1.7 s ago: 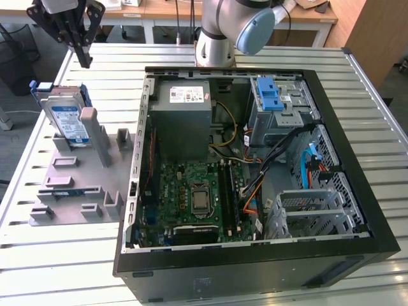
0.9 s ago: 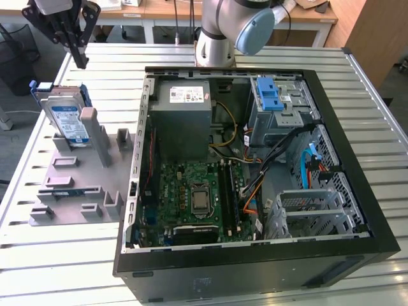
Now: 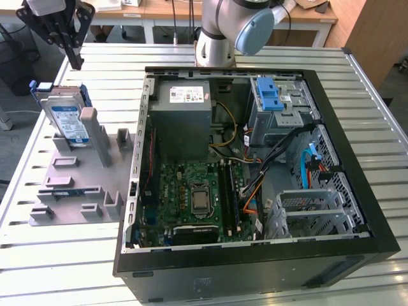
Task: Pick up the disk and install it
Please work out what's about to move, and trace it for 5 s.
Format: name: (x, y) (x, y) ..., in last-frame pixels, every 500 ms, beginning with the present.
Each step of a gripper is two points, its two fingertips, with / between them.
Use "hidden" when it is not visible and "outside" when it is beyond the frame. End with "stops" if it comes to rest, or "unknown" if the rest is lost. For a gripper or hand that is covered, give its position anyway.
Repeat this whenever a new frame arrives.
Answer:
black two-finger gripper: (76, 68)/(80, 66) (73, 69)/(77, 67) (70, 70)/(74, 68) (67, 70)/(71, 68) (64, 71)/(68, 69) (61, 71)/(64, 69) (57, 72)/(61, 70) (54, 72)/(58, 71) (51, 73)/(55, 71) (48, 74)/(52, 72) (45, 74)/(48, 72)

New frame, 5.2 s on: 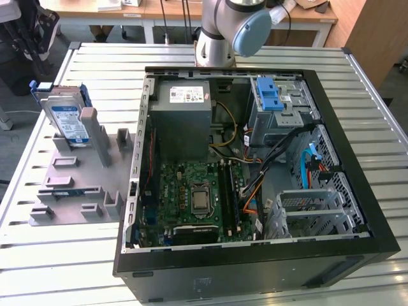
black two-finger gripper: (43, 75)/(47, 73) (41, 75)/(44, 74) (38, 76)/(42, 74) stops

